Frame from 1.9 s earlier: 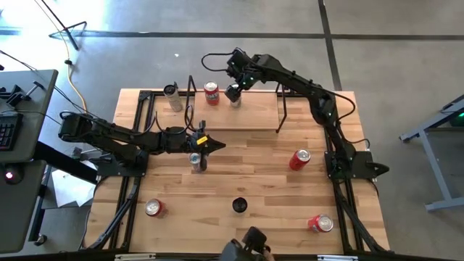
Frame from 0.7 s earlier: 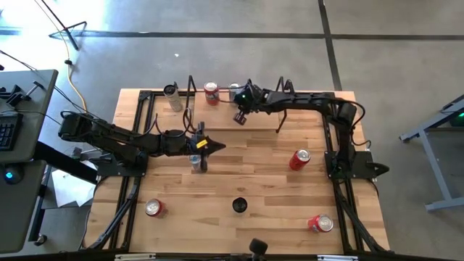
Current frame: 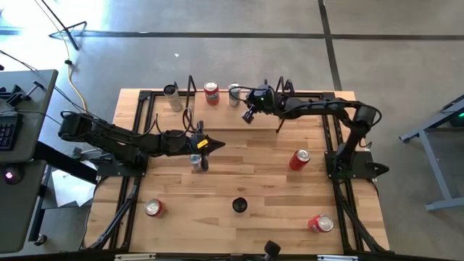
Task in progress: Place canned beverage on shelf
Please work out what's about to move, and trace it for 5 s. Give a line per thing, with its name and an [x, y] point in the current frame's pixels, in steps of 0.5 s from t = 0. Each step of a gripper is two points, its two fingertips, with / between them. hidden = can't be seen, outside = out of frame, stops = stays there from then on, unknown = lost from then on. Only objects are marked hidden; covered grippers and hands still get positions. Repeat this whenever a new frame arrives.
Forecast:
robot's right gripper: [244, 102]/[244, 102] [246, 99]/[246, 99] [243, 100]/[243, 100] [239, 100]/[239, 100] [241, 101]/[241, 101] [236, 99]/[236, 99] [240, 102]/[240, 102] [241, 93]/[241, 93] [238, 97]/[238, 97] [234, 106]/[234, 106] [228, 98]/[228, 98]

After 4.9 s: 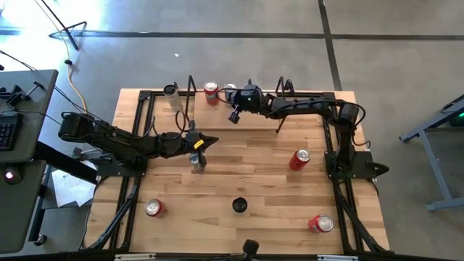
silver can with black top: [239, 204] [239, 204] [239, 204] [239, 204] [239, 204] [239, 204] [239, 202] [238, 198] [241, 193] [251, 140] [251, 120]
robot's right gripper: [228, 100]/[228, 100] [227, 98]/[227, 98] [234, 118]/[234, 118] [250, 169]/[250, 165] [253, 206]/[249, 186] [238, 217]/[234, 196] [237, 214]/[233, 194] [234, 206]/[232, 193] [236, 199]/[234, 185] [247, 143]/[248, 130] [249, 100]/[250, 88]

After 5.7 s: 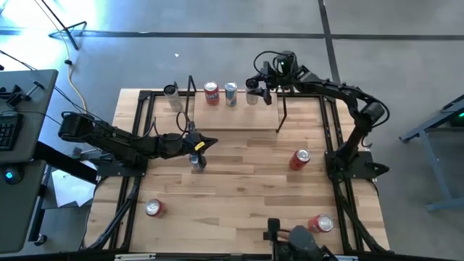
robot's right gripper: [247, 92]/[248, 82] [245, 93]/[246, 83] [244, 91]/[246, 80] [243, 88]/[246, 76] [252, 84]/[253, 78] [259, 105]/[259, 105] [266, 133]/[266, 133] [273, 148]/[274, 143] [293, 159]/[297, 147] [300, 161]/[307, 149] [299, 159]/[307, 149]

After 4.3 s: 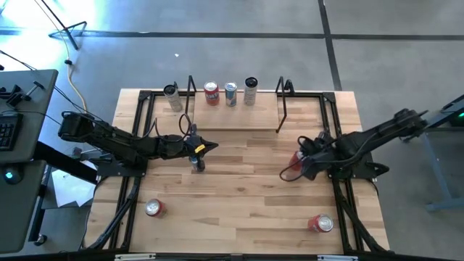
red soda can: [299, 159] [299, 159] [299, 159] [299, 159] [299, 159] [298, 159] [294, 158] [280, 152] [267, 138] [268, 122] [270, 105]
robot's right gripper: [301, 162]/[307, 150] [300, 158]/[308, 147] [299, 159]/[307, 148] [301, 159]/[309, 149] [299, 160]/[307, 149] [296, 161]/[304, 150] [296, 159]/[302, 150] [284, 156]/[288, 146] [263, 132]/[267, 120] [267, 108]/[270, 98] [269, 105]/[272, 95]

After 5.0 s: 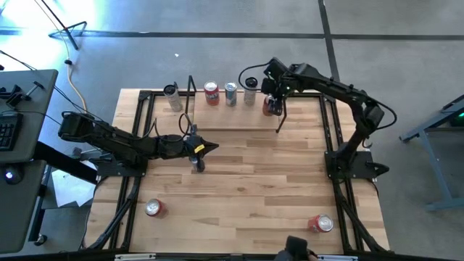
red soda can: [270, 105] [267, 102] [267, 102] [267, 100] [266, 98] stops
robot's left gripper: [219, 146]/[219, 146] [219, 146]/[219, 146] [219, 146]/[219, 146] [219, 146]/[219, 146] [219, 145]/[219, 145] [219, 145]/[219, 145] [219, 145]/[219, 145] [219, 145]/[219, 145] [219, 146]/[219, 146] [220, 149]/[220, 149] [228, 160]/[228, 160]
robot's right gripper: [269, 105]/[272, 95] [266, 102]/[269, 91] [267, 97]/[271, 87] [267, 105]/[267, 104] [267, 97]/[267, 97] [266, 96]/[266, 96] [266, 95]/[266, 95] [264, 99]/[264, 99] [248, 131]/[248, 131] [260, 153]/[260, 153] [262, 156]/[262, 156]

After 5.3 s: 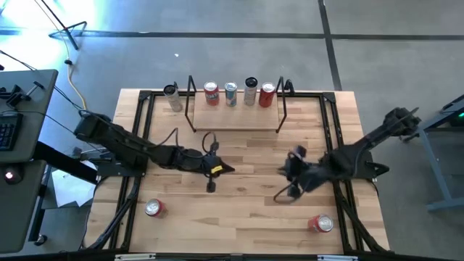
red soda can with white lettering: [320, 223] [320, 223] [320, 223] [319, 224] [318, 225] [313, 223] [277, 197] [253, 171] [248, 164] stops
robot's left gripper: [235, 170]/[235, 170] [237, 171]/[237, 171] [236, 175]/[236, 175] [235, 177]/[235, 177] [235, 177]/[235, 177] [234, 178]/[234, 178] stops
robot's right gripper: [277, 172]/[278, 170] [308, 209]/[315, 199] [318, 223]/[330, 212] [317, 227]/[329, 216] [317, 228]/[328, 217] [313, 225]/[321, 215] [281, 200]/[286, 188] [252, 164]/[255, 152] [244, 165]/[247, 151] [244, 163]/[246, 147] [264, 165]/[265, 160]

